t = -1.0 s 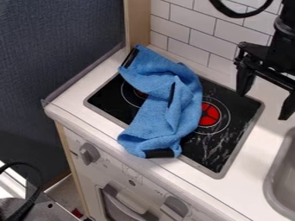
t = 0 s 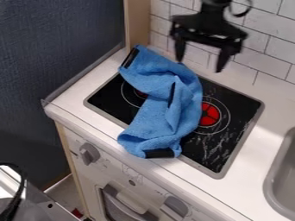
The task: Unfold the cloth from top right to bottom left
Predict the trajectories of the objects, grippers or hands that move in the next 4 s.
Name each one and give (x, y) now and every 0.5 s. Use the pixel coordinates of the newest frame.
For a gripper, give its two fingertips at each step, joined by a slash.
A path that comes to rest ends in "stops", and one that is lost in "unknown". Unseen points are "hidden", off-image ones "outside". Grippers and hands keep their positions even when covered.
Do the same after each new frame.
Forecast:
blue cloth: (163, 102) (163, 102) (162, 103) (162, 103) (161, 103) (145, 101) (139, 102) stops
black robot gripper: (179, 62)/(218, 72) (163, 90)/(198, 97) (163, 104)/(180, 107) (163, 98)/(172, 99) (144, 72)/(153, 71) (97, 65)/(105, 64) (80, 77)/(90, 77) (75, 88)/(95, 88) (70, 71)/(105, 71)

